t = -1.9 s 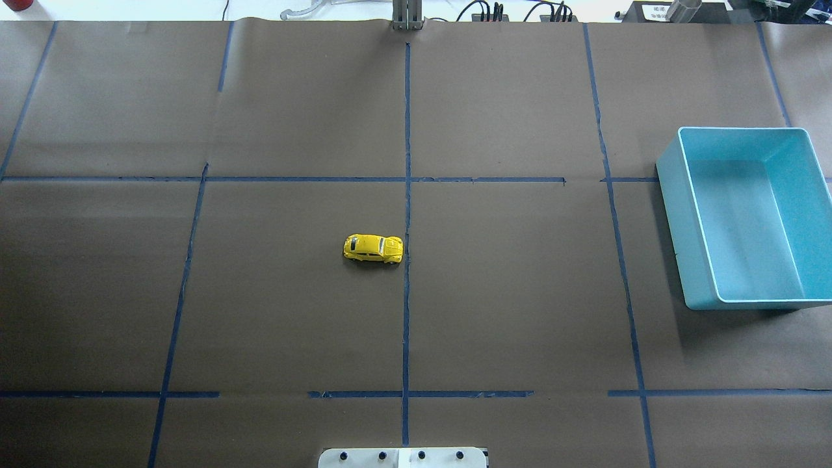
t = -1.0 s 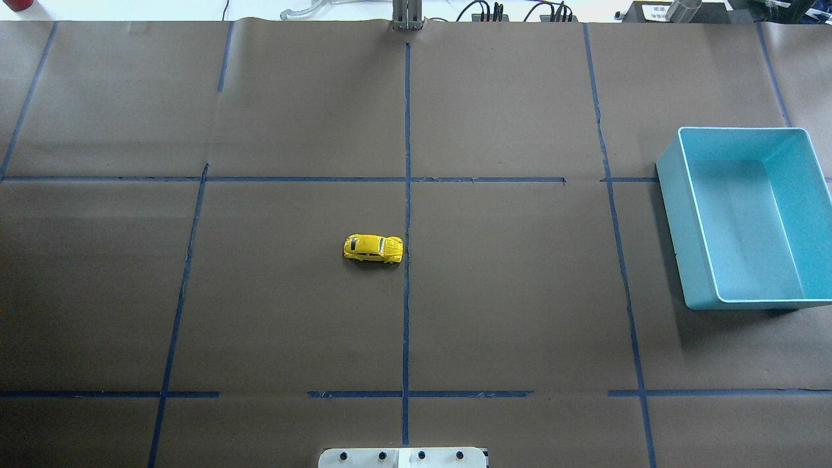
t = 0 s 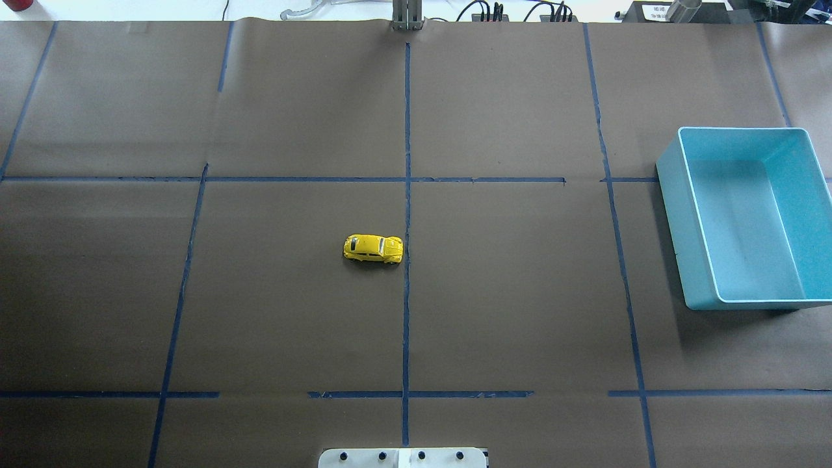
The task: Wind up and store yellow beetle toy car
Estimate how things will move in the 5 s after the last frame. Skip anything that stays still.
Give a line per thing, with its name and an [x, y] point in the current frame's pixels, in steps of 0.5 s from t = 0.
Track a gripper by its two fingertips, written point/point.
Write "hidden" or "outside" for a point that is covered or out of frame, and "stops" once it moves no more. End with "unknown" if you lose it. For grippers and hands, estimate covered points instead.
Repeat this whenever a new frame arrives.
robot's left gripper: outside outside/[22, 166] [137, 131]/[164, 166] [268, 166]/[289, 209] [358, 213]/[374, 260] [374, 222]/[379, 270] [383, 225]/[385, 273] [388, 224]/[390, 270] [394, 229]/[396, 273] [399, 238]/[400, 267] [401, 238]/[401, 263]

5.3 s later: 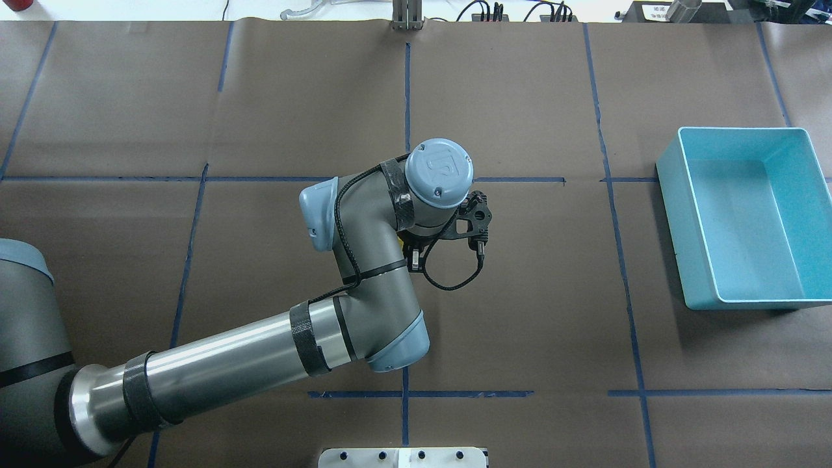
yellow beetle toy car: [408, 250] [412, 252] [415, 255] [411, 257] [388, 257] [365, 259] [346, 265] [347, 266] [421, 273] [545, 286] [634, 294]
robot's left gripper: [413, 234]/[413, 260] [435, 242]/[434, 268] [440, 249]/[439, 275] [435, 251]/[433, 276] [416, 251]/[414, 276] [394, 252]/[392, 277] [376, 257]/[373, 283] [340, 248]/[336, 282] [272, 219]/[266, 267] [228, 197]/[221, 245] [126, 186]/[125, 234]

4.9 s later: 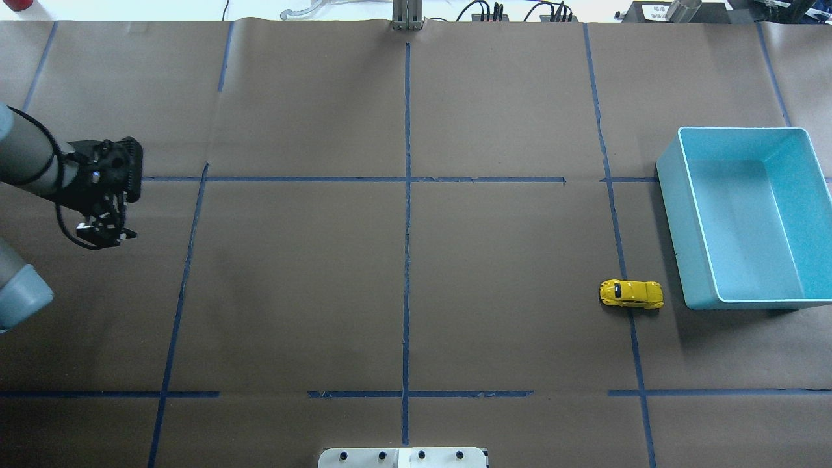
yellow beetle toy car: [632, 294] [651, 295] stops
robot's left gripper: [145, 188]/[142, 236] outside outside outside outside outside outside outside outside outside outside
robot's right gripper: outside outside [783, 159]/outside [718, 181]/[771, 160] [675, 216]/[708, 177] [649, 252]/[661, 203] [662, 304]/[662, 253] [663, 322]/[660, 271] [653, 321]/[650, 272] [649, 320]/[646, 272] [648, 325]/[646, 278]

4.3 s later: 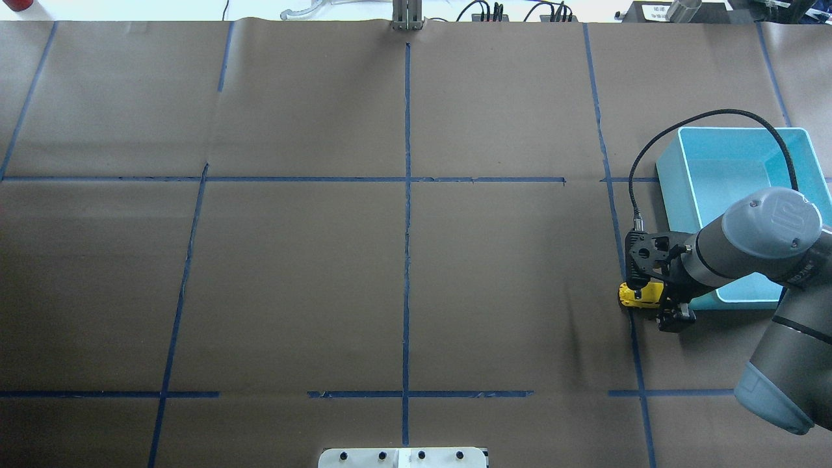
yellow beetle toy car: [651, 295] [651, 297] [650, 299] [647, 298] [645, 276] [673, 224] [727, 206] [733, 217] [740, 227] stops
robot's right gripper: [649, 320]/[647, 271] [648, 322]/[646, 275] [648, 324]/[644, 281] [645, 316]/[642, 293] [634, 296]/[632, 271] [678, 236]/[673, 209] [792, 210]/[783, 184] [785, 208]/[779, 185] [742, 239]/[736, 218] [737, 247]/[731, 226] [738, 246]/[732, 224]

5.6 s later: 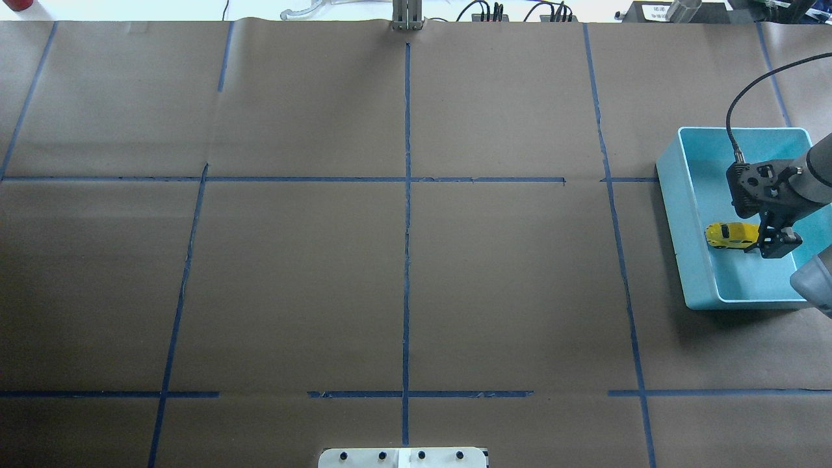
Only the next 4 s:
robot's right gripper: [747, 246]/[736, 202] [800, 213]/[804, 167] outside outside outside outside outside stops

